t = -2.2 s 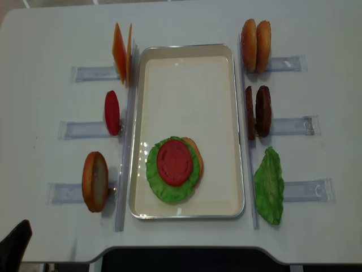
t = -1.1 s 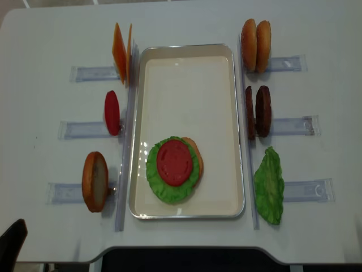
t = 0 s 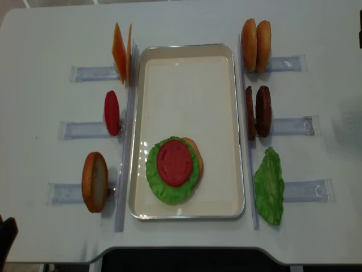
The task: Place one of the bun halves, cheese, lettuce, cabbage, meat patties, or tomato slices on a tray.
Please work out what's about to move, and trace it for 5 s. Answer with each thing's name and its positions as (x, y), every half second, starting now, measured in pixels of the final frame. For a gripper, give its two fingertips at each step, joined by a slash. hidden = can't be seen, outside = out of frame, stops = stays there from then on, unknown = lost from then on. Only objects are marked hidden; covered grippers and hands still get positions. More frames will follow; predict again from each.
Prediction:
right black gripper: outside outside outside (291, 52)/(320, 52) (260, 69)/(290, 68) (246, 83)/(276, 82) (236, 95)/(266, 92) (231, 104)/(261, 99) (233, 108)/(259, 102) (234, 107)/(258, 102) (235, 105)/(258, 100)

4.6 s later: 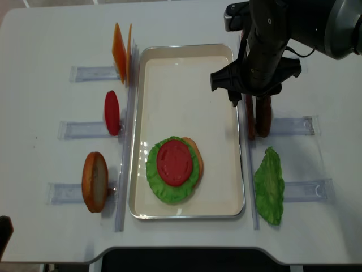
brown meat patty: (250, 113) (250, 113) (250, 113) (250, 113) (252, 112) (254, 110) (257, 107) (233, 119) (204, 133) (184, 143) (176, 147)
right black gripper: (235, 107)/(258, 101) (235, 104)/(258, 99) (236, 107)/(258, 102) (240, 110)/(256, 106) (245, 108)/(254, 106) (249, 104)/(257, 103) (253, 101)/(259, 101) (231, 112)/(236, 112) (203, 126)/(208, 126) (184, 136)/(190, 136) (178, 140)/(184, 141)

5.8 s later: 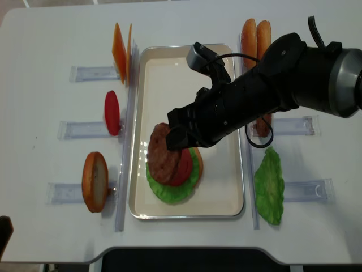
brown meat patty: (165, 153) (166, 154) (167, 156) (169, 156) (171, 156) (173, 156) (175, 156) (179, 160) stops
right black gripper: (169, 147)/(174, 148) (169, 149)/(175, 149) (171, 150)/(176, 150) (173, 150)/(178, 150) (175, 149)/(180, 150) (174, 148)/(183, 150) (172, 146)/(186, 151) (179, 149)/(200, 151) (187, 132)/(211, 133) (207, 105)/(233, 103) (259, 72)/(289, 69)

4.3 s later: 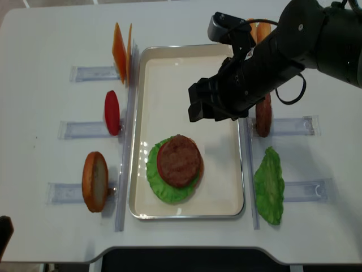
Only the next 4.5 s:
right black gripper: (191, 121)/(217, 120) (228, 85)/(256, 82) (293, 58)/(324, 56) outside outside outside outside outside outside outside

